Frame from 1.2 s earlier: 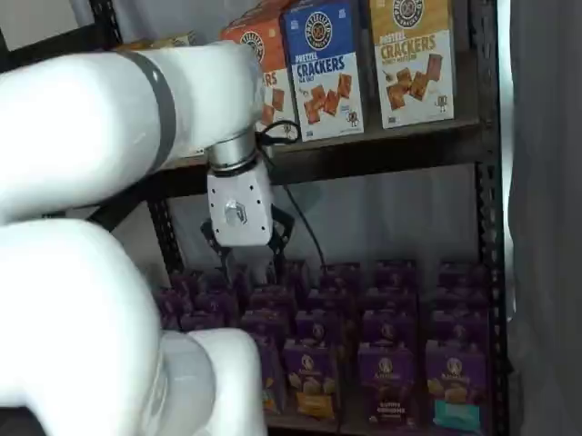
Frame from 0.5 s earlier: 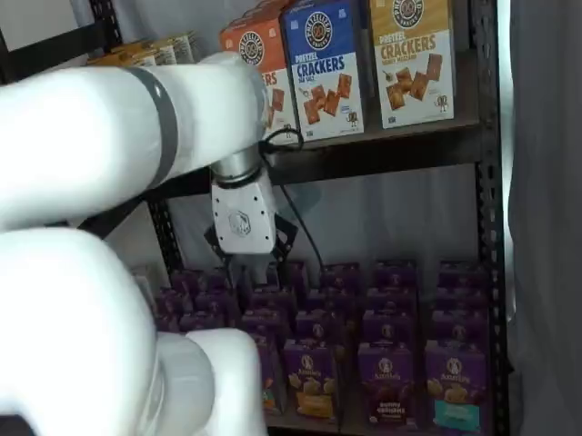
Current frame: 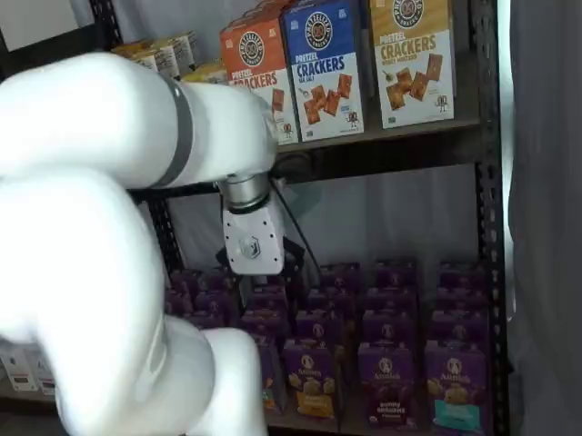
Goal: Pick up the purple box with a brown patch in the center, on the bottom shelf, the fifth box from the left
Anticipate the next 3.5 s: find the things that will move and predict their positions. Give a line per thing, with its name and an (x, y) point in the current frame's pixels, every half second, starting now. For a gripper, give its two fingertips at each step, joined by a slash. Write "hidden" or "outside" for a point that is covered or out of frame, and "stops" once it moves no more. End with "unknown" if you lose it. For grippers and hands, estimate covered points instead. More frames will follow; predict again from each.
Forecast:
gripper: (248, 298)/(291, 298) (269, 305)/(310, 303) (283, 315)/(322, 314) (289, 323)/(326, 323) (296, 334)/(333, 334) (307, 340)/(343, 340) (318, 339)/(353, 339) (334, 336)/(368, 335)

